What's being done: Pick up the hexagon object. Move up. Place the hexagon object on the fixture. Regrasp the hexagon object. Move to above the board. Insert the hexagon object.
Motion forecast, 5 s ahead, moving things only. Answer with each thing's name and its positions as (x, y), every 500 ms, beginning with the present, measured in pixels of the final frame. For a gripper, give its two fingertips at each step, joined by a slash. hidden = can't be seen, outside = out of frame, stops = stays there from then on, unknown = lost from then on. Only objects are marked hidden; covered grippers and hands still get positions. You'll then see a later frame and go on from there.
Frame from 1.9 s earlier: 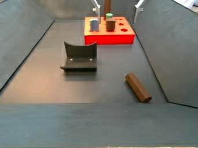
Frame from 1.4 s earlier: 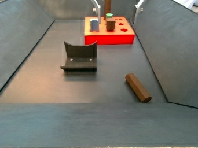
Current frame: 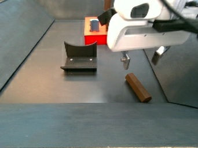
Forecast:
brown hexagonal peg: (138, 88) (138, 88) (134, 88) (132, 87) (132, 87) (135, 80) (138, 70) (138, 54) (130, 38) (116, 29) (101, 25)
gripper: (127, 67)/(152, 64) (116, 78)/(140, 74) (113, 86)/(136, 82) (121, 84)/(132, 82) (121, 84)/(131, 82) (122, 79)/(133, 77) (124, 67)/(136, 66) (128, 52)/(141, 50) (127, 34)/(141, 34) (105, 28)/(116, 29) (96, 25)/(106, 27)

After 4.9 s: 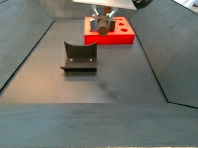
brown hexagonal peg: (103, 26) (93, 23) (82, 20) (78, 18) (80, 26) (80, 42) (80, 52) stops
gripper: (97, 25)/(108, 27) (90, 25)/(100, 26) (74, 14)/(86, 16) (73, 14)/(85, 15) (74, 16)/(85, 16) (75, 37)/(85, 37) (75, 48)/(85, 47) (69, 48)/(90, 48) (65, 33)/(89, 33) (63, 17)/(89, 17) (65, 4)/(91, 3)

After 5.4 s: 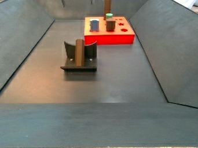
brown hexagonal peg: (80, 53) (80, 53) (80, 53) (80, 53) (80, 53) (80, 53) (80, 53) (80, 53) (80, 53) (81, 53) (82, 46)
gripper: (65, 5)/(91, 3) (65, 7)/(91, 4) (65, 6)/(92, 4) (65, 5)/(93, 4) (67, 4)/(95, 2) (66, 4)/(94, 2) (68, 19)/(95, 17) (70, 36)/(94, 34) (71, 48)/(94, 46) (70, 51)/(93, 49) (78, 44)/(88, 44)

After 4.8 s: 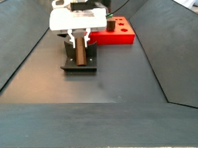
brown hexagonal peg: (81, 51) (83, 39) (86, 23) (89, 7) hidden hidden hidden hidden hidden hidden (117, 0)
gripper: (77, 49)/(87, 48) (79, 37)/(89, 36) (81, 21)/(93, 20) (83, 2)/(96, 1) outside outside outside outside outside outside outside

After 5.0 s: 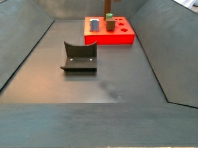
brown hexagonal peg: (117, 0) (120, 2) (128, 16) (129, 18) (127, 19) (126, 19) (125, 19) (125, 20) (126, 21) stops
gripper: outside outside (123, 13)/(132, 14) (126, 15)/(134, 17) (122, 16)/(131, 17) (122, 15)/(130, 17) (122, 16)/(130, 18) (121, 17)/(129, 19) (122, 18)/(130, 20) stops

